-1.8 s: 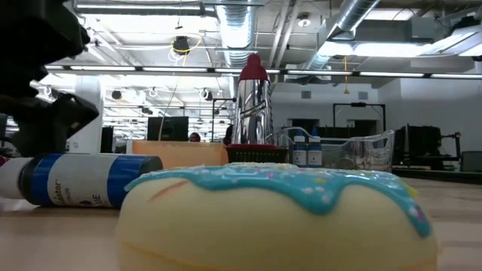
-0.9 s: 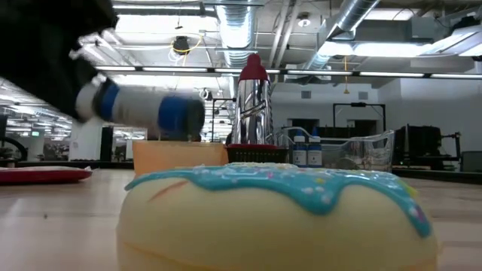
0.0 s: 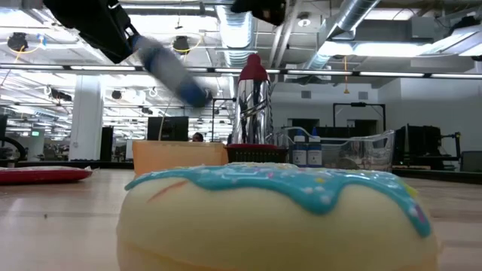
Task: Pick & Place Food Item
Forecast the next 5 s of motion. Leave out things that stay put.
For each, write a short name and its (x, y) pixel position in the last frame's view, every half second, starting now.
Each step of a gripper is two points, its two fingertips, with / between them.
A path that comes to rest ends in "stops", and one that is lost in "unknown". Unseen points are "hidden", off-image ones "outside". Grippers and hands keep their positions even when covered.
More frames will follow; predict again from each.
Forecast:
blue food coloring bottle: (169, 71) (286, 187) (277, 187) (277, 187) (277, 187) (277, 187) (277, 187) (272, 186) (260, 176) (248, 118) (315, 54)
robot's left gripper: (125, 53)/(122, 50) (127, 51)/(127, 50) (116, 50)/(106, 38) (114, 25)/outside outside outside (131, 0)/outside stops
robot's right gripper: outside/(236, 10) outside/(227, 35) (298, 16)/(301, 47) outside/(315, 19) (333, 97)/(330, 128) (357, 172)/(345, 190) (340, 182)/(329, 192) (329, 184)/(319, 192) (320, 191)/(313, 196) (284, 106)/(284, 121) (354, 32)/(357, 43)

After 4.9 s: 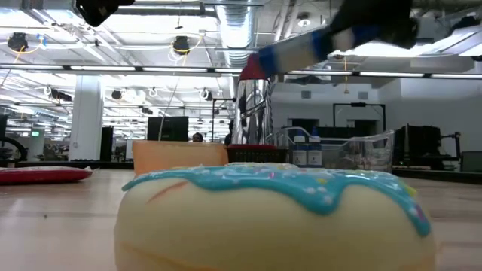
blue food coloring bottle: (312, 48) (330, 78) (348, 107) (354, 129) (353, 141) (351, 144) (346, 151) (346, 151) (345, 150) (342, 149) (339, 151)
robot's left gripper: outside (142, 1)/outside (148, 0)/outside outside (157, 4)/outside (158, 1)/outside outside outside outside outside outside
robot's right gripper: (331, 39)/(334, 51) (394, 35)/(394, 41) (371, 93)/(372, 95) (353, 116)/(355, 117) (358, 127)/(361, 128) (352, 128)/(358, 129) (345, 138)/(353, 139) (346, 138)/(354, 139) (343, 137)/(351, 137) (338, 137)/(349, 138) (328, 135)/(343, 138)

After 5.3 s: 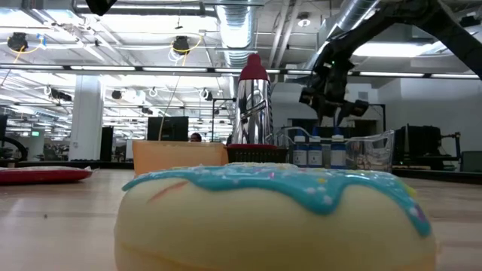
robot's right gripper: (321, 124)/(336, 128) (285, 63)/(292, 73) outside outside outside outside outside outside outside outside outside

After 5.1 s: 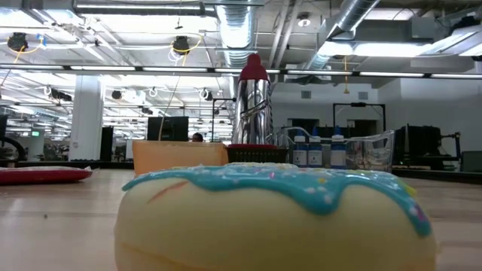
red food coloring bottle: hidden hidden hidden hidden hidden hidden hidden hidden hidden (316, 33) (350, 92)
robot's right gripper: outside outside outside outside outside outside outside outside outside (319, 17)/(320, 25) (346, 85)/(354, 88)

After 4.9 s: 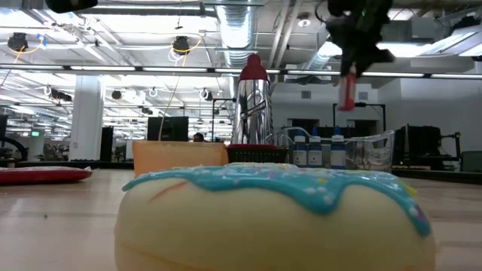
red food coloring bottle: (347, 87) (361, 113) (360, 139) (359, 152) (360, 153) (357, 152) stops
robot's left gripper: outside outside outside outside outside outside outside outside outside outside (13, 145)/outside
robot's right gripper: (342, 75)/(349, 79) (355, 102)/(364, 104) (351, 128)/(360, 130) (348, 143)/(357, 144) (350, 146)/(360, 147) (348, 133)/(361, 135) (352, 88)/(364, 96) (353, 41)/(362, 55) (353, 37)/(362, 52) stops

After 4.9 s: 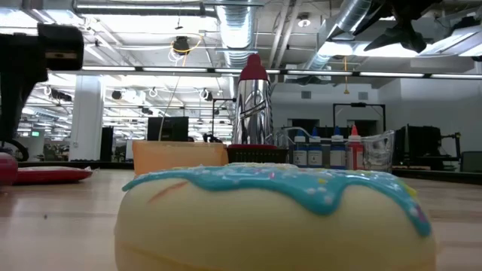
pink food coloring bottle: (3, 171) (32, 174) (61, 178) hidden hidden hidden hidden hidden hidden hidden hidden
robot's left gripper: (9, 138)/outside (74, 153)/(5, 167) (99, 150)/(34, 162) (103, 184)/(36, 200) (99, 156)/(63, 160) (213, 24)/(204, 14) outside outside stops
robot's right gripper: (354, 36)/(363, 51) (354, 36)/(363, 51) (354, 36)/(363, 51) (354, 36)/(363, 51) (353, 34)/(362, 49) outside/(330, 19) outside outside outside outside outside

